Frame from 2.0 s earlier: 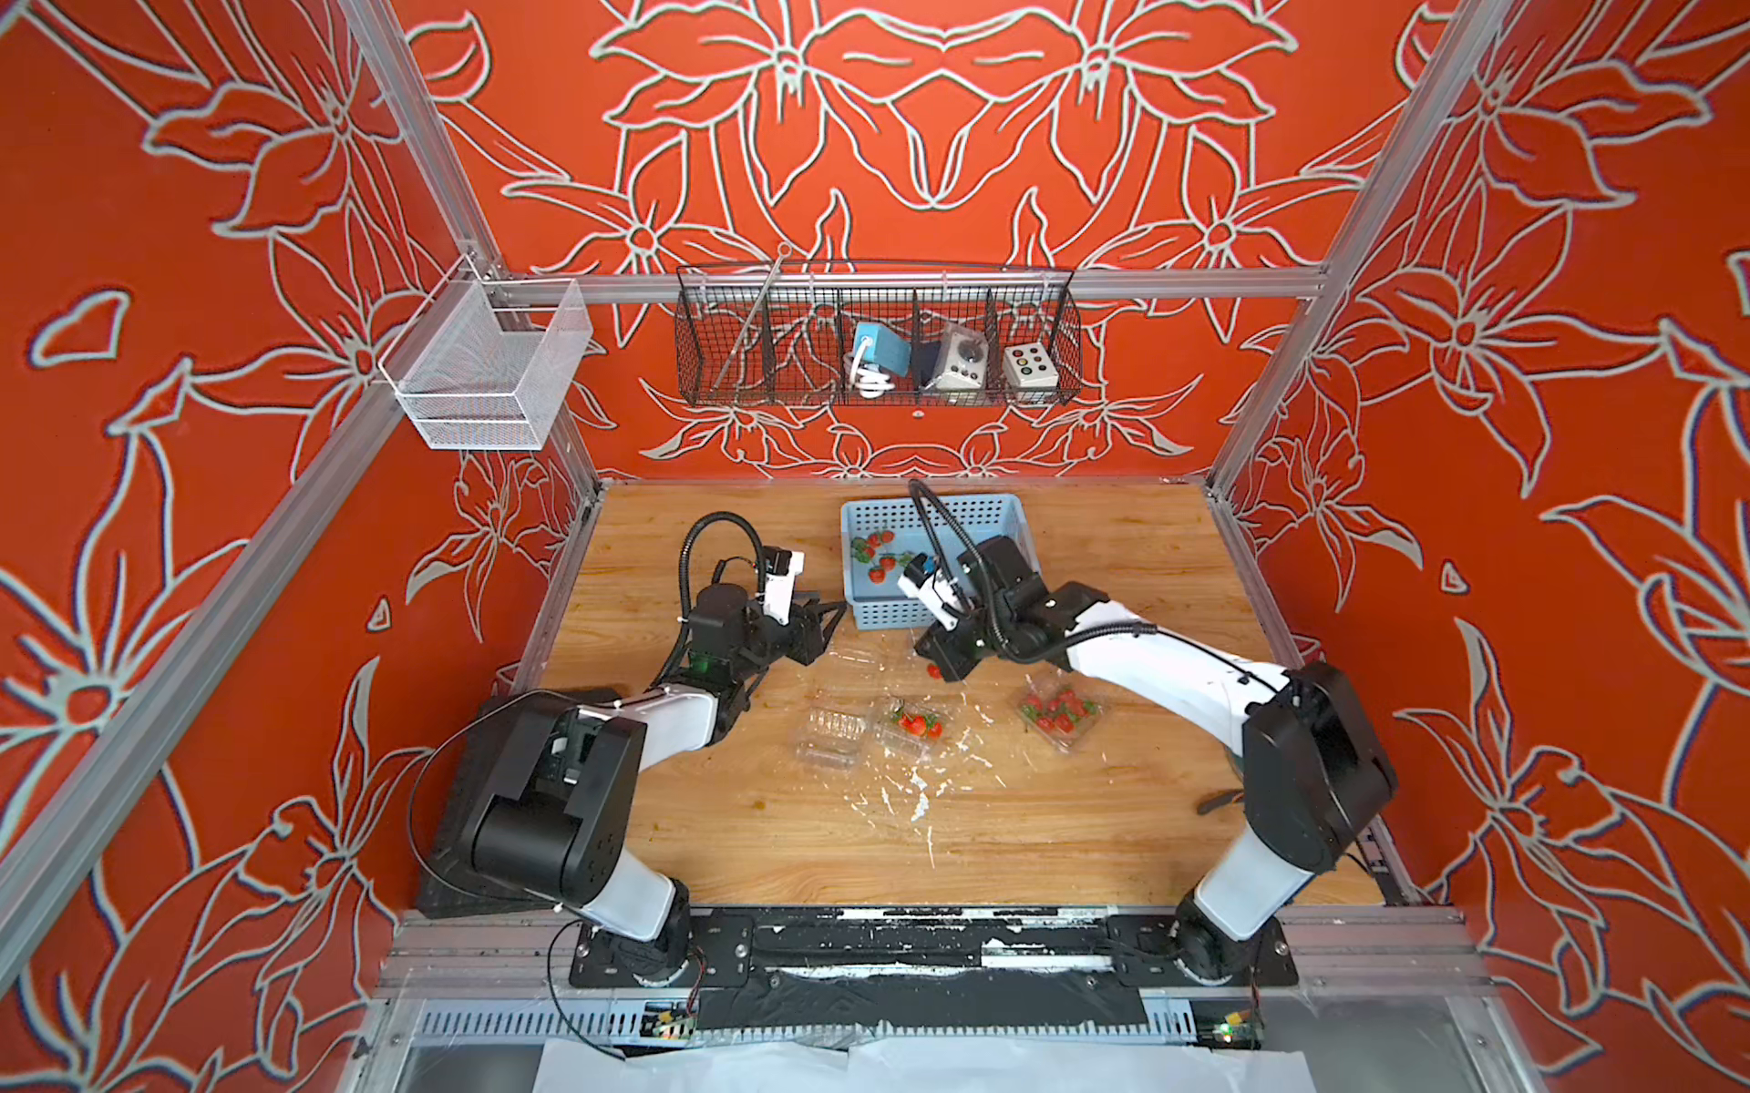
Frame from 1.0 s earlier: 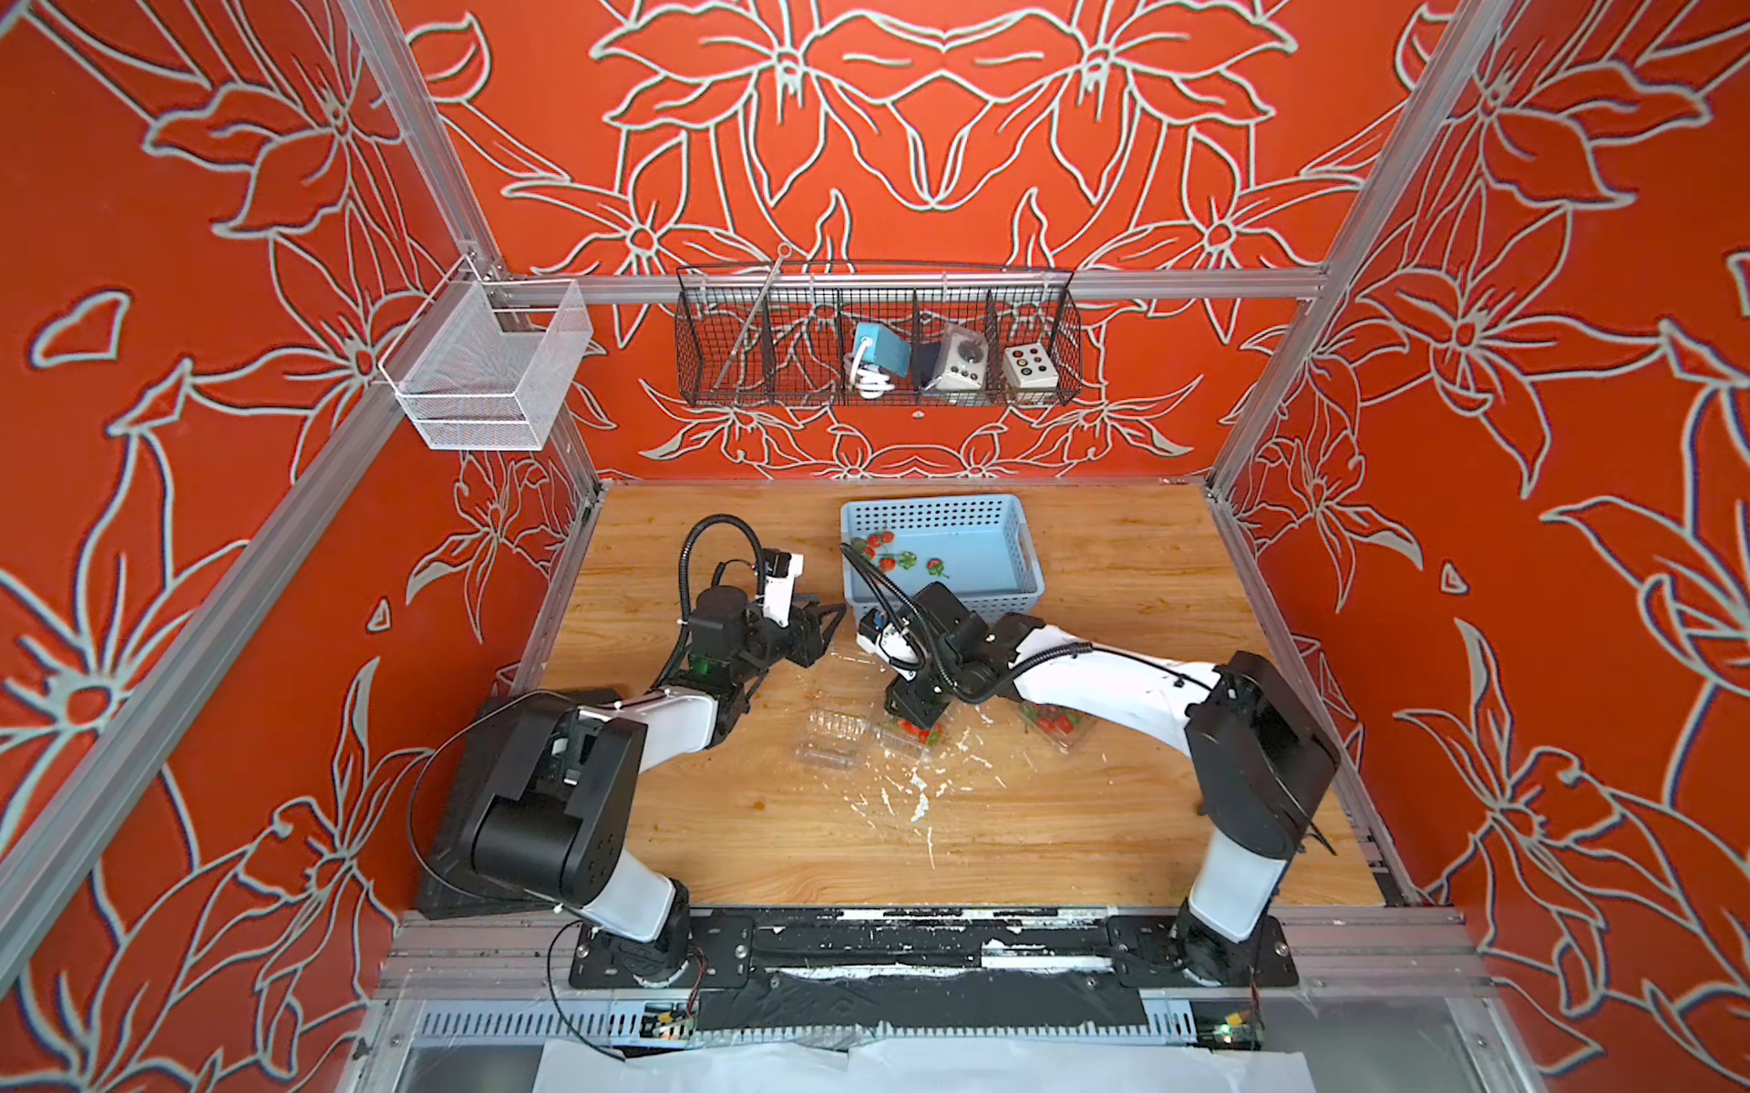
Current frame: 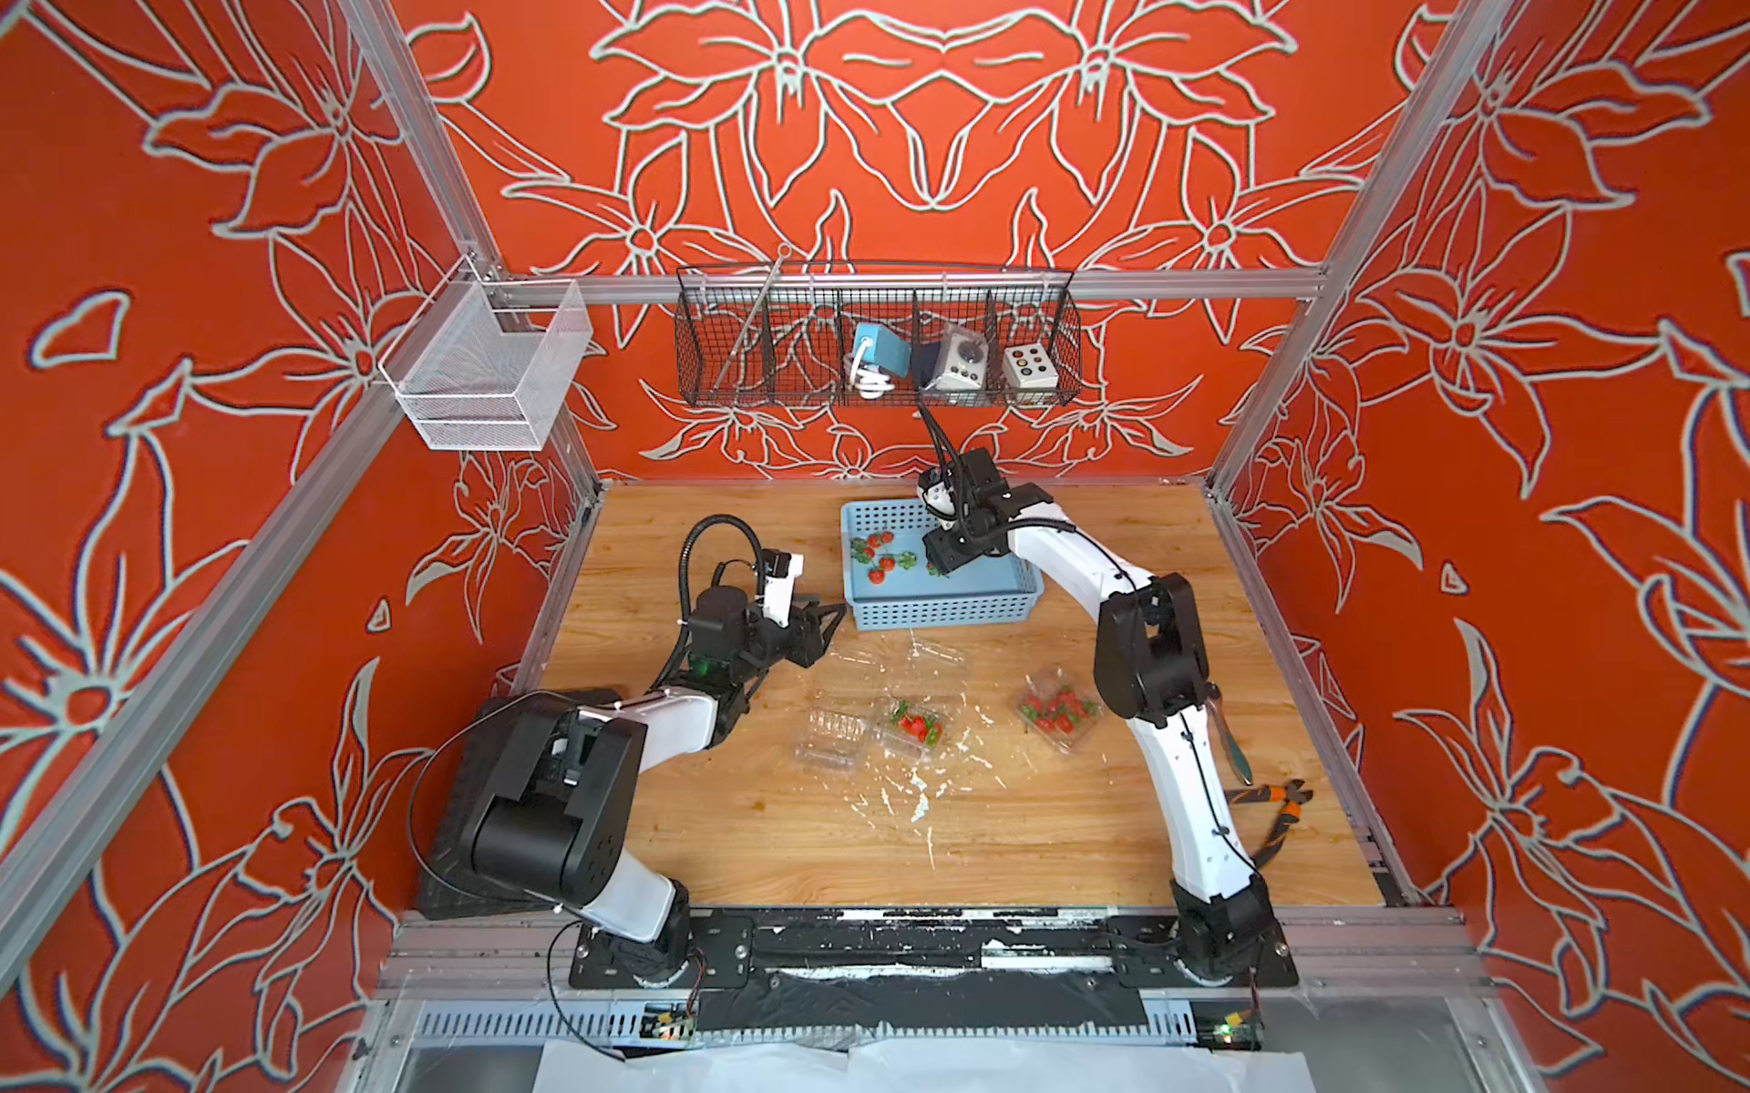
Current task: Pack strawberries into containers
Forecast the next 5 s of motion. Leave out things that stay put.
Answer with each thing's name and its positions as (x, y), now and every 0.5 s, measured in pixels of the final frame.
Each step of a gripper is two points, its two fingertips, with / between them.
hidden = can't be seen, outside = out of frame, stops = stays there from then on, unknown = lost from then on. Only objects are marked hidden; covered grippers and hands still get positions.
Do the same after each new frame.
strawberry: (935, 566) hidden hidden hidden (949, 557) (931, 647) (919, 698) (917, 717) stops
robot's right gripper: (926, 555)/(953, 542) (928, 570)/(949, 558) (933, 575)/(945, 568) (940, 572)/(941, 572) (946, 553)/(946, 553) (932, 650)/(932, 650) (913, 725)/(914, 723) (906, 704)/(919, 686) (915, 537)/(938, 525) (898, 553)/(922, 543) (902, 564)/(918, 558)

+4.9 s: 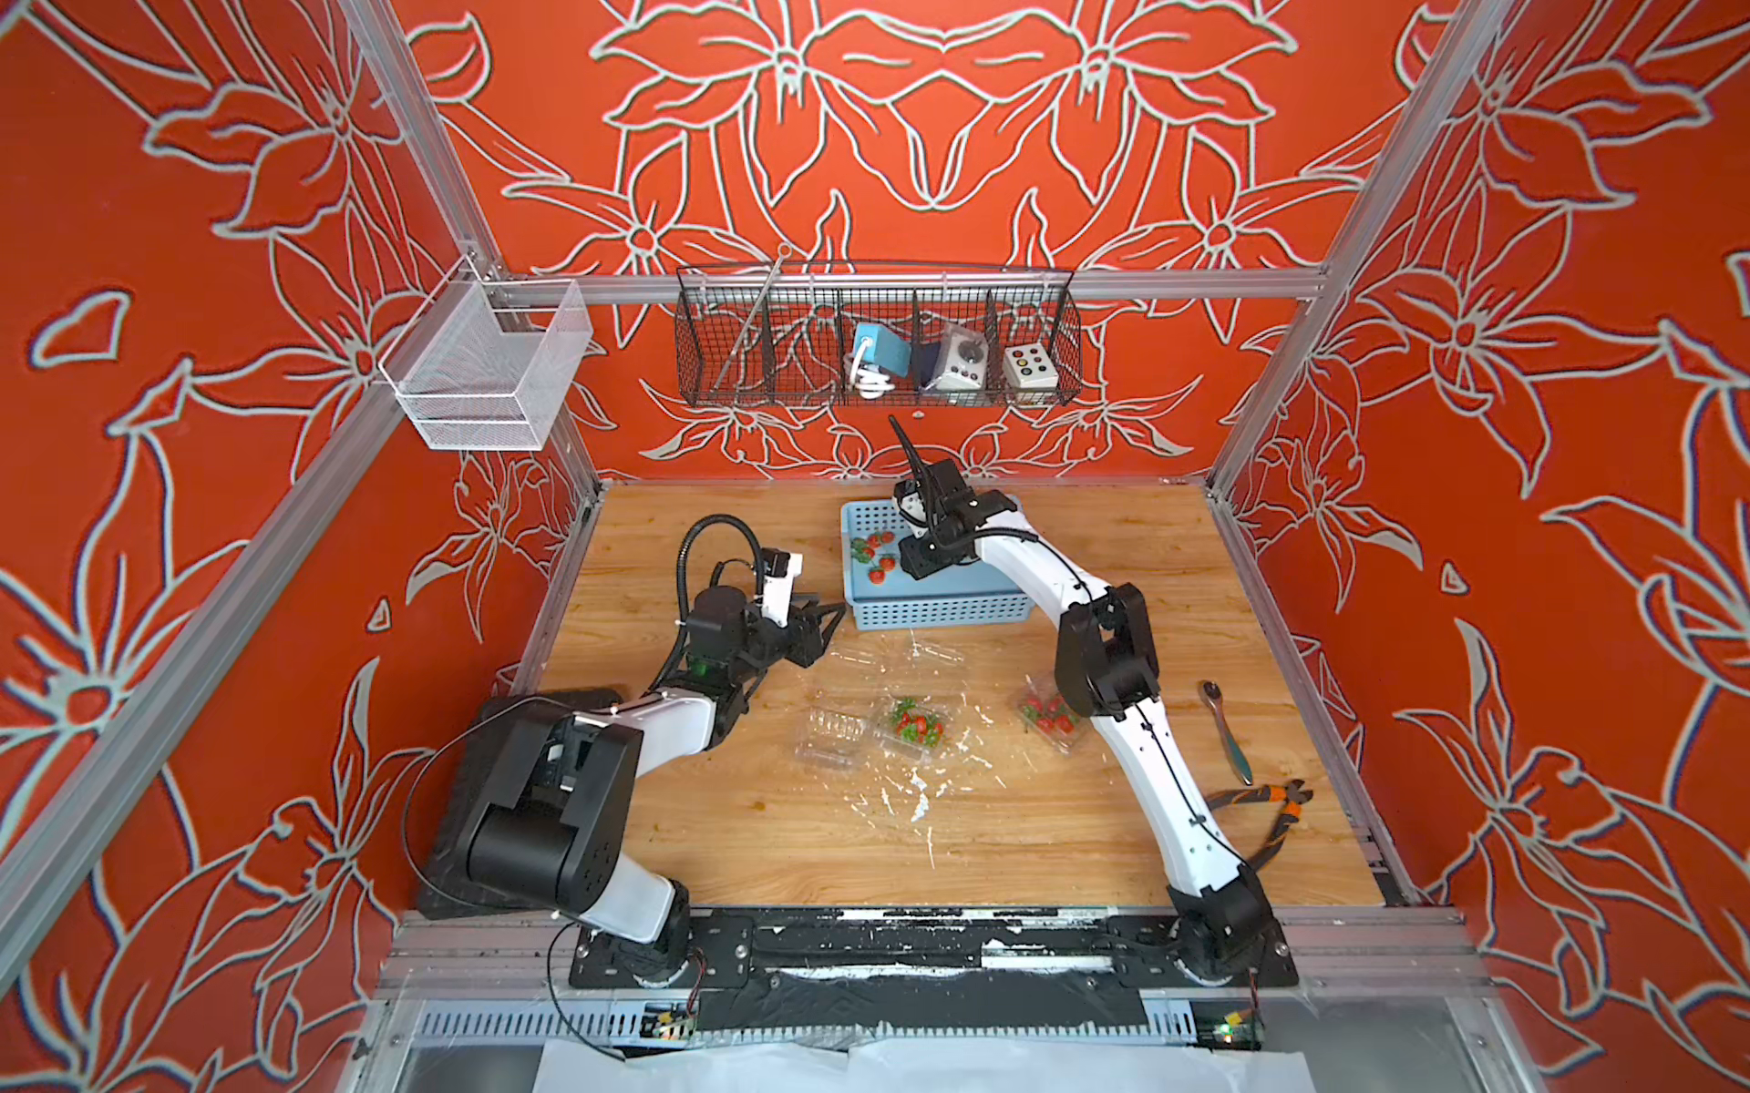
strawberry: hidden (908, 560) (924, 560) (923, 560) (922, 560) hidden hidden hidden (934, 577) (905, 680) (906, 734)
robot's left gripper: (822, 594)/(844, 606) (822, 594)/(844, 606) (821, 594)/(844, 606) (821, 594)/(844, 606) (821, 594)/(844, 606) (821, 594)/(844, 606) (821, 594)/(844, 606) (821, 594)/(844, 606) (819, 591)/(842, 603) (821, 615)/(845, 628) (818, 629)/(843, 641)
robot's right gripper: (900, 565)/(919, 558) (916, 559)/(917, 559) (931, 551)/(931, 551) (919, 543)/(942, 536) (911, 560)/(937, 554) (919, 558)/(932, 555) (923, 557)/(927, 557) (931, 547)/(931, 547) (941, 586)/(941, 586) (916, 705)/(916, 705) (914, 758)/(914, 758)

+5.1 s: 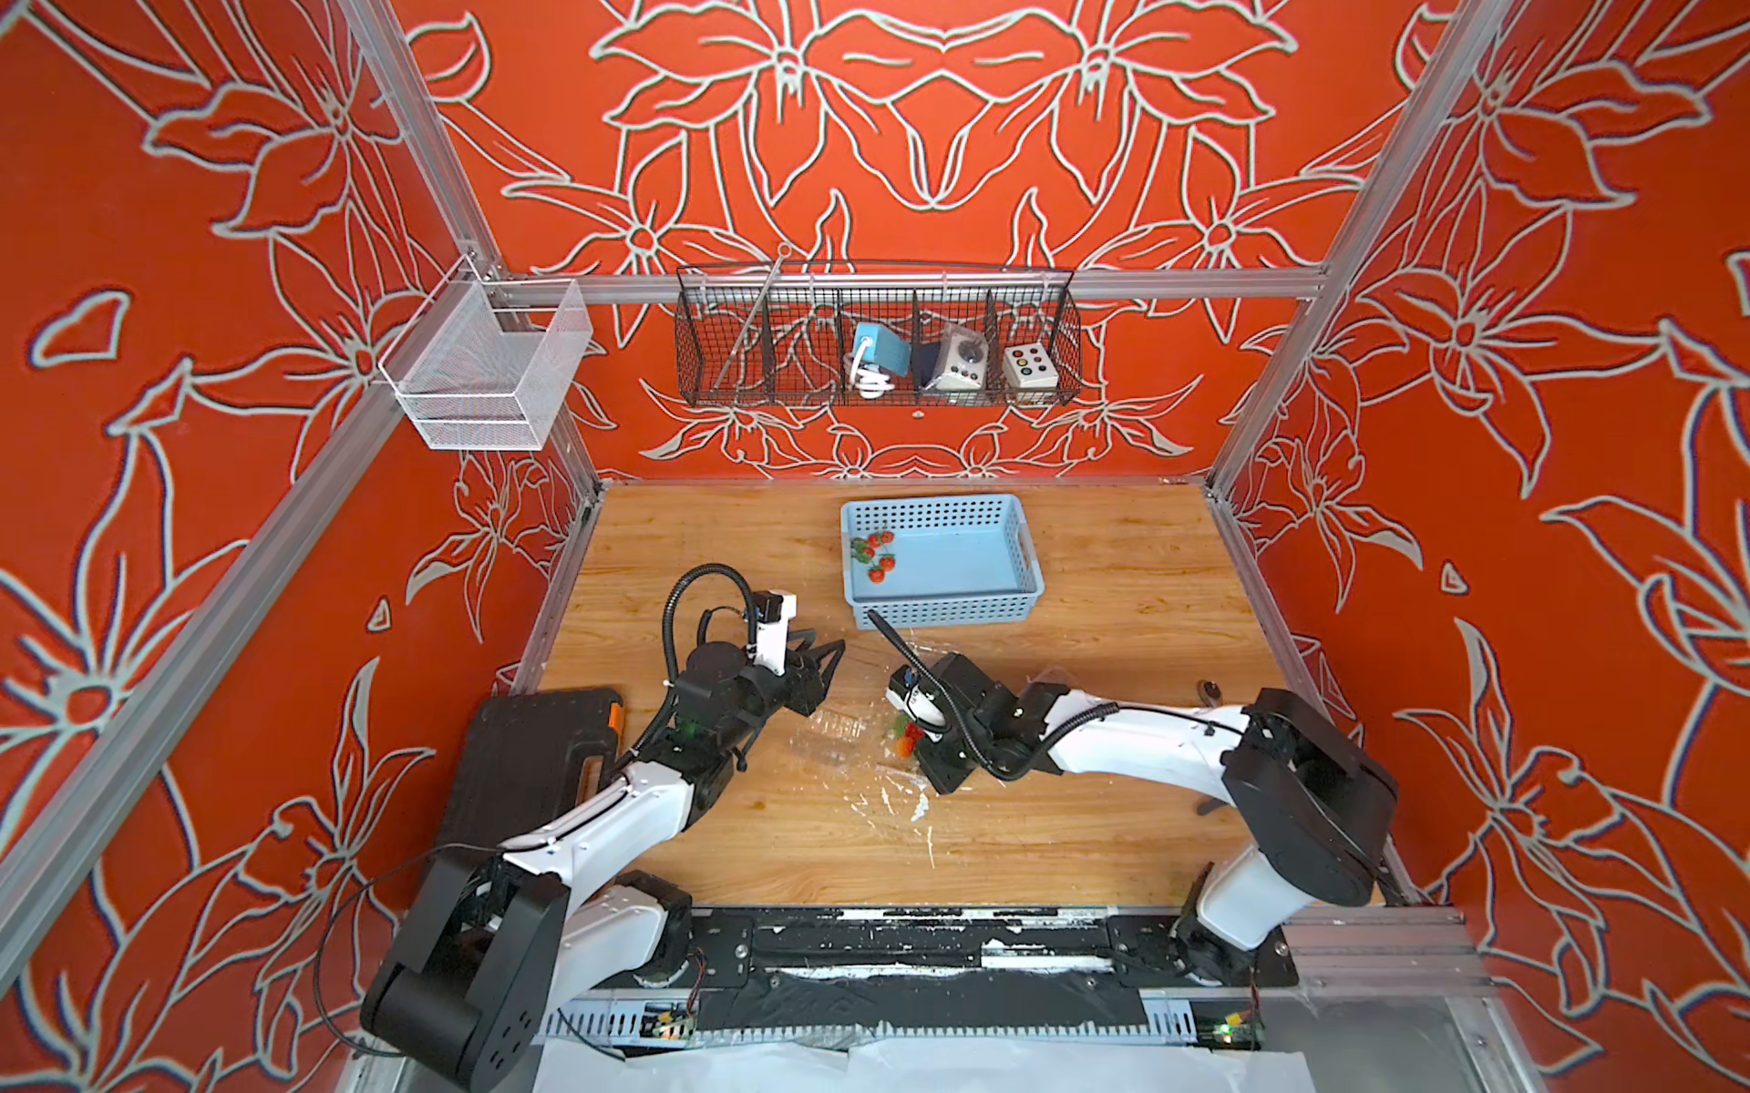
strawberry: hidden hidden (941, 719) (946, 721) (951, 727) (968, 735) stops
strawberry: (908, 743) (926, 748) (927, 732) (930, 741) (935, 749) (960, 763) stops
clear clamshell container: (919, 708) (930, 708) (935, 694) (938, 697) (946, 705) (966, 711) stops
robot's left gripper: (818, 631)/(843, 643) (833, 637)/(858, 650) (856, 629)/(880, 643) (866, 633)/(889, 647) (869, 627)/(893, 639) (894, 633)/(915, 647) (915, 638)/(934, 655) (941, 639)/(958, 657) (949, 636)/(965, 653) (951, 642)/(967, 660) (963, 642)/(976, 659)
robot's right gripper: (918, 761)/(918, 761) (944, 757)/(955, 750) (956, 727)/(980, 714) (974, 749)/(998, 735) (984, 763)/(1007, 751) (989, 761)/(1013, 750) (1003, 734)/(1030, 724) (1013, 768)/(1037, 760) (1005, 789)/(1028, 781) (1003, 798)/(1024, 790) (994, 806)/(1014, 800)

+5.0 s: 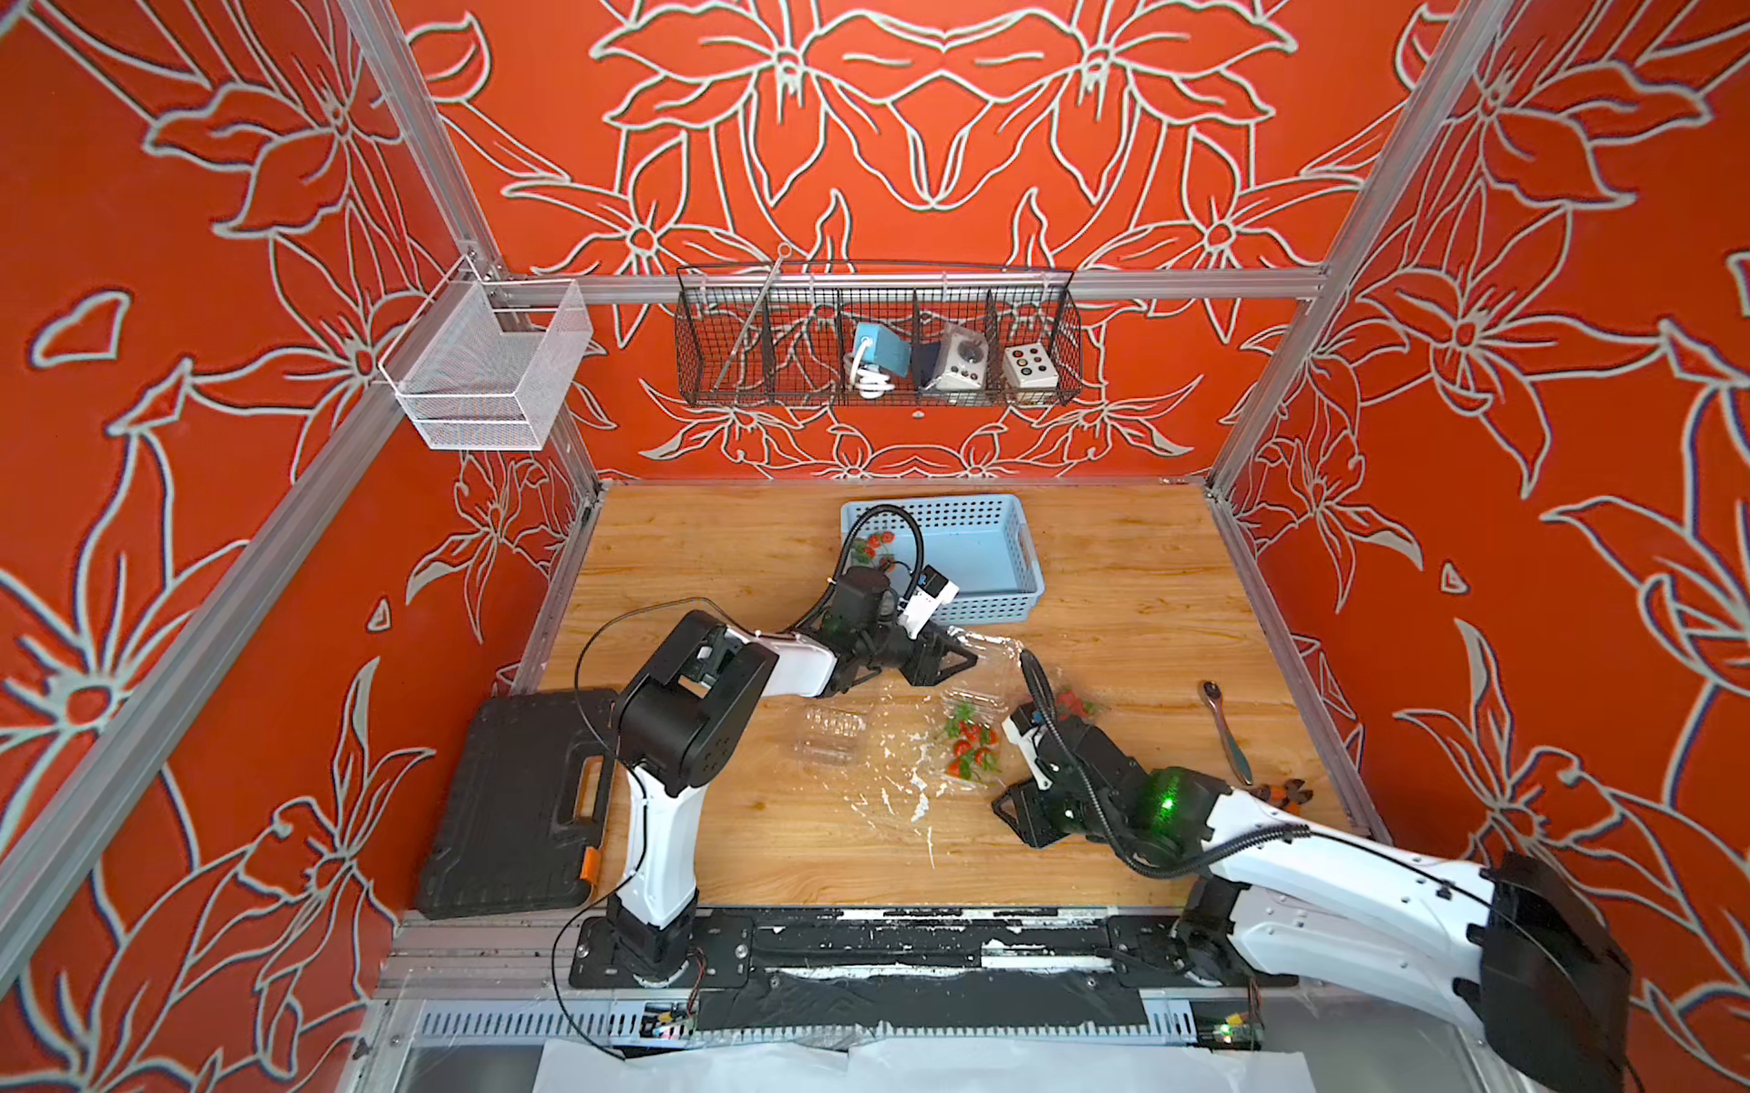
robot's left gripper: (963, 642)/(976, 659) (958, 659)/(970, 676) (956, 658)/(967, 678) (958, 675)/(968, 696) (964, 698)/(973, 721) (959, 725)/(970, 750) (978, 748)/(988, 774) stops
robot's right gripper: (994, 806)/(1014, 800) (984, 811)/(1003, 806) (988, 785)/(1007, 782) (1002, 754)/(1020, 753) (1031, 751)/(1050, 748) (1029, 746)/(1051, 745) (1027, 753)/(1048, 757) (1034, 766)/(1055, 772) (1025, 755)/(1042, 761) (1026, 755)/(1038, 759) (1041, 751)/(1059, 754)

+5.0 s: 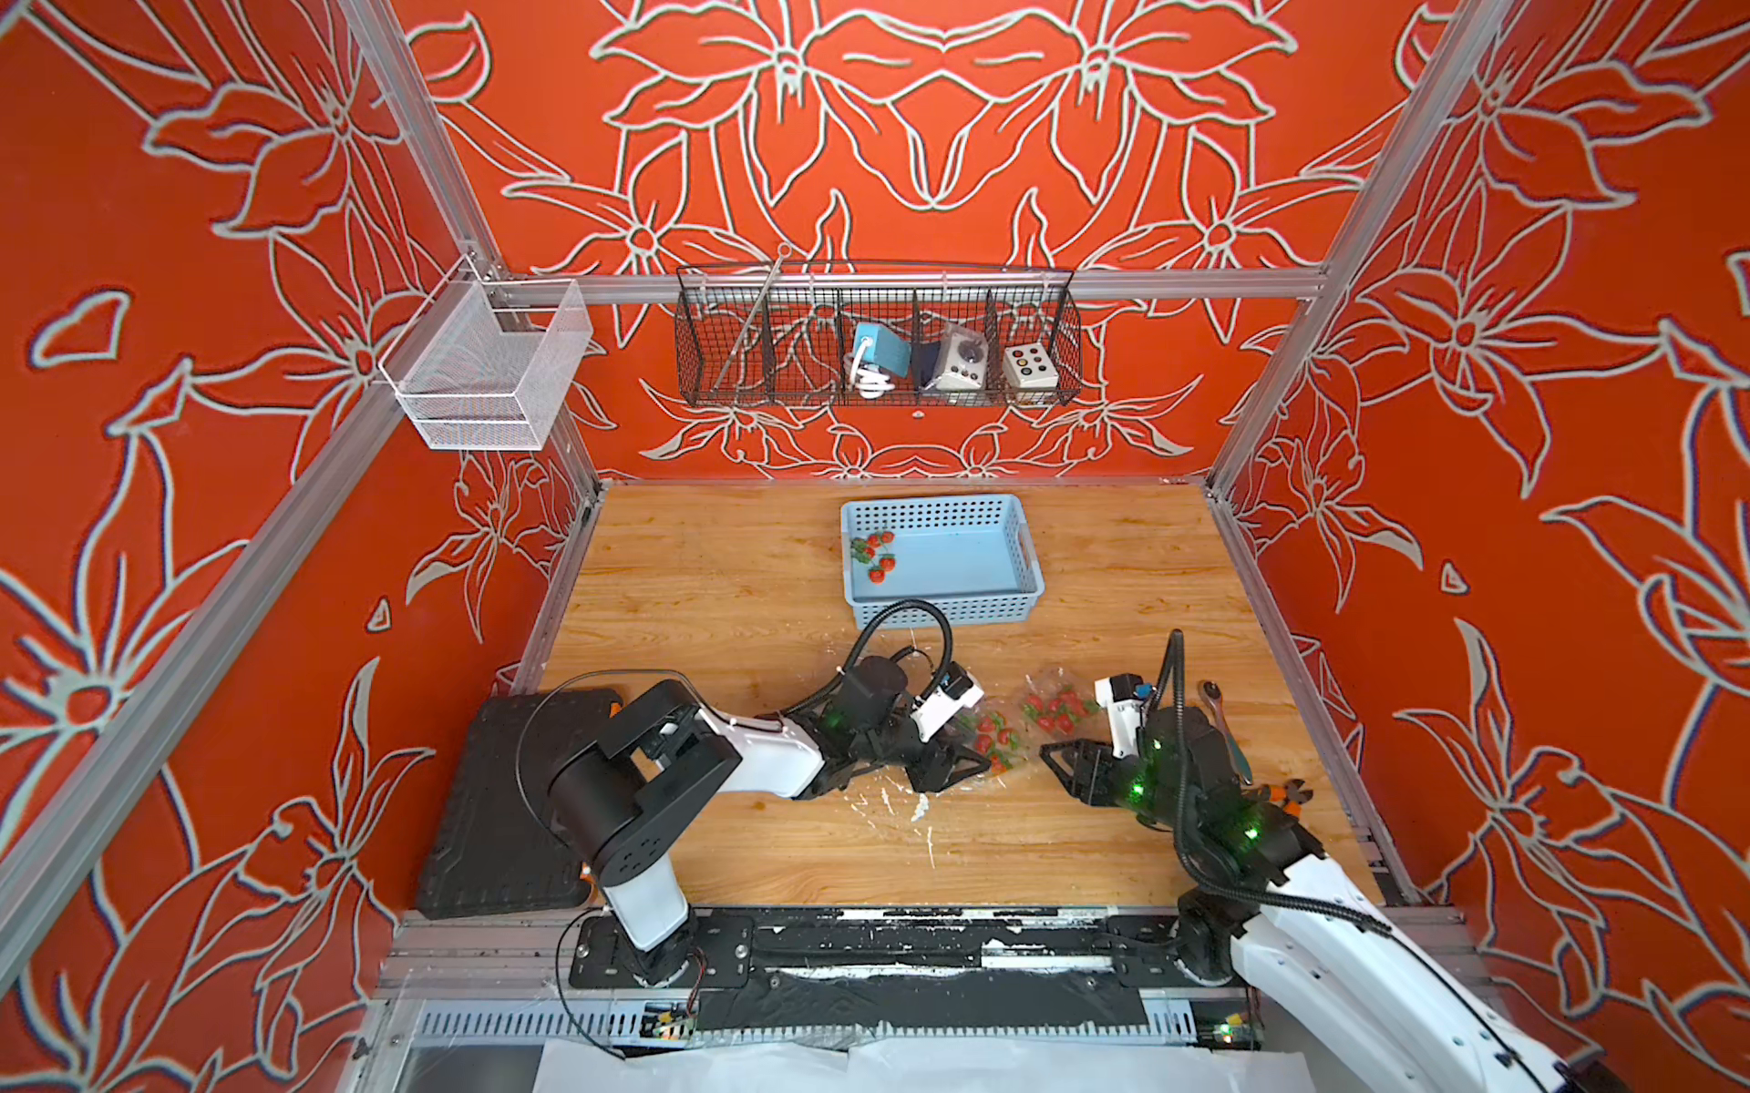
strawberry: (993, 732) (987, 730) hidden hidden hidden (1034, 702) stops
strawberry: (1001, 730) (995, 727) hidden hidden hidden (1042, 697) stops
strawberry: (1001, 760) (995, 760) hidden hidden (1039, 732) stops
clear clamshell container: (995, 738) (990, 735) hidden (1025, 713) stops
clear clamshell of strawberries: (1055, 708) hidden (1055, 702) hidden hidden (1099, 675) hidden hidden hidden hidden hidden
robot's left gripper: (976, 736)/(989, 763) (830, 609)/(855, 621) (749, 665)/(775, 662) (792, 687)/(817, 686) (839, 691)/(863, 694) (833, 654)/(859, 658) (782, 620)/(814, 624) (801, 615)/(835, 625) stops
robot's right gripper: (1041, 751)/(1059, 754) (973, 764)/(991, 756) (934, 783)/(953, 773) (1004, 726)/(1026, 723) (988, 673)/(1010, 668) (919, 590)/(942, 583) (877, 560)/(899, 555) (876, 517)/(897, 515) (881, 531)/(900, 529) stops

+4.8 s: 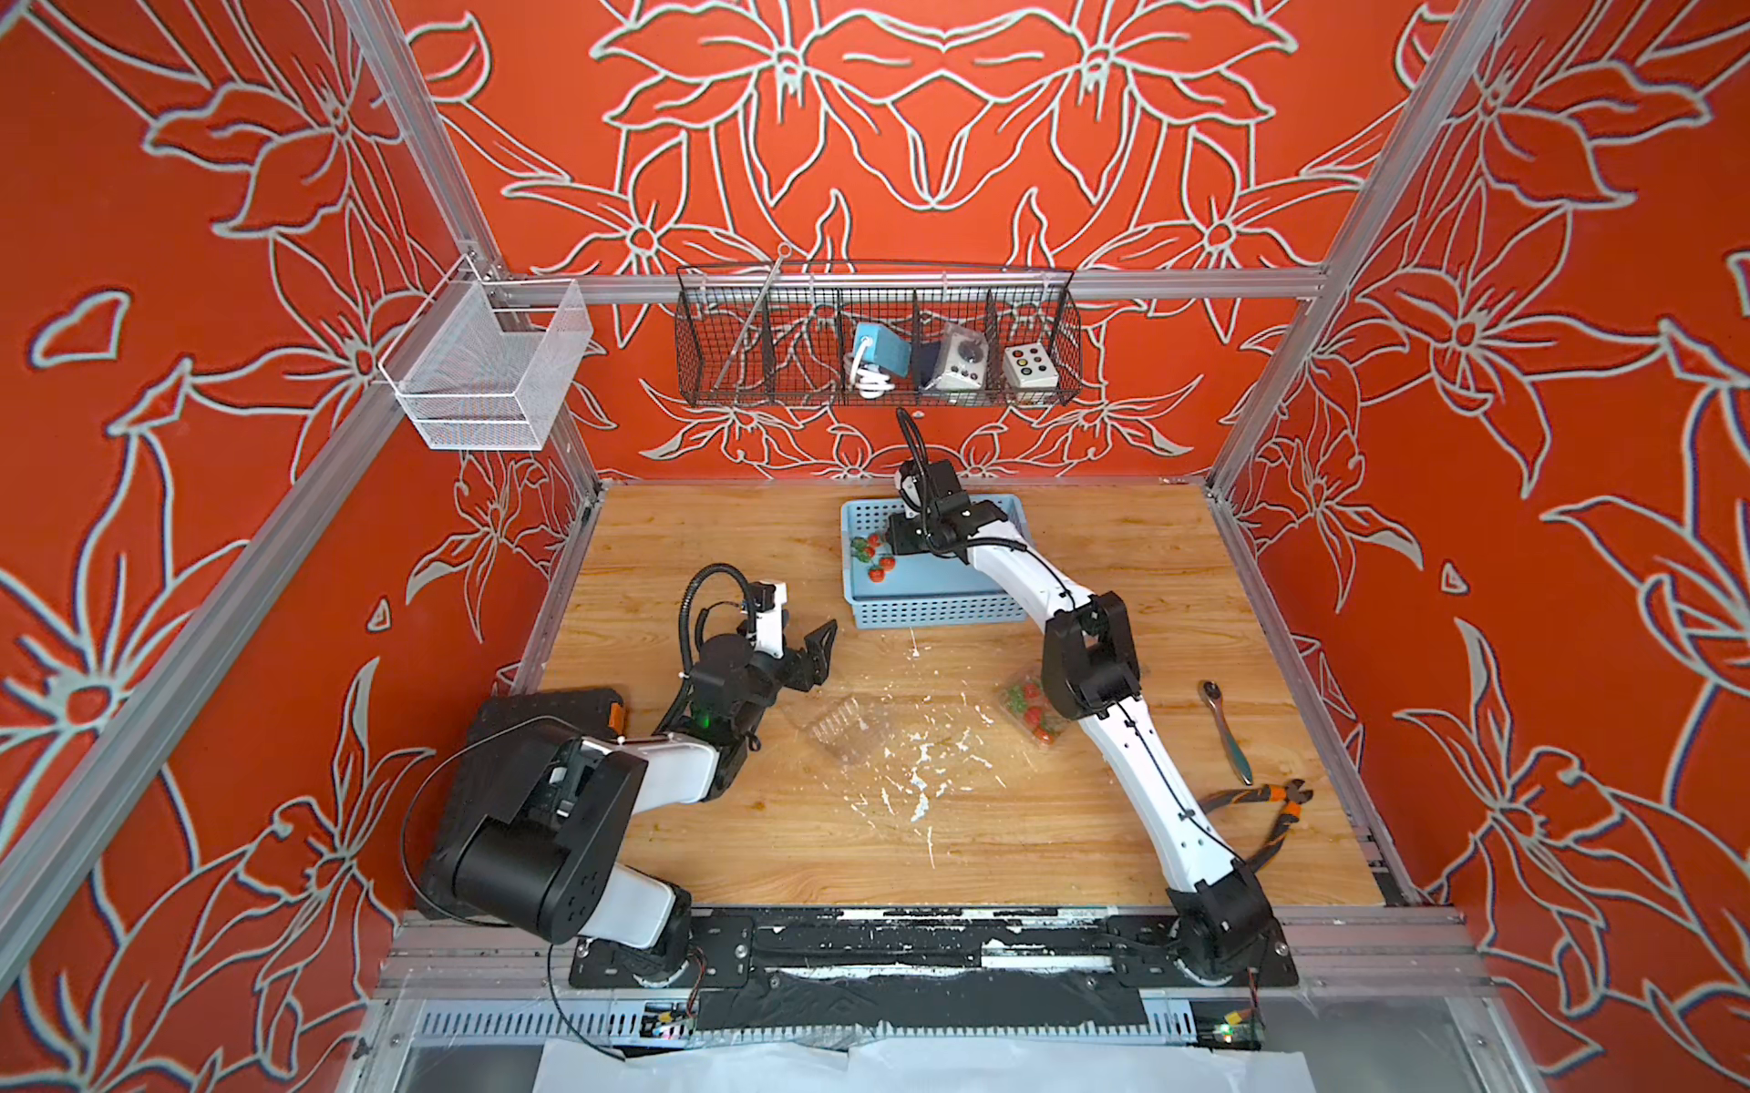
strawberry: (883, 538) (894, 538) (911, 536) (872, 601) (870, 687) (878, 730) (853, 719) stops
robot's right gripper: (887, 535)/(897, 535) (897, 541)/(897, 541) (911, 537)/(911, 537) (876, 601)/(876, 601) (865, 704)/(866, 704) (879, 734)/(886, 724) (873, 654)/(887, 642) (890, 546)/(908, 538) (877, 550)/(899, 542) stops

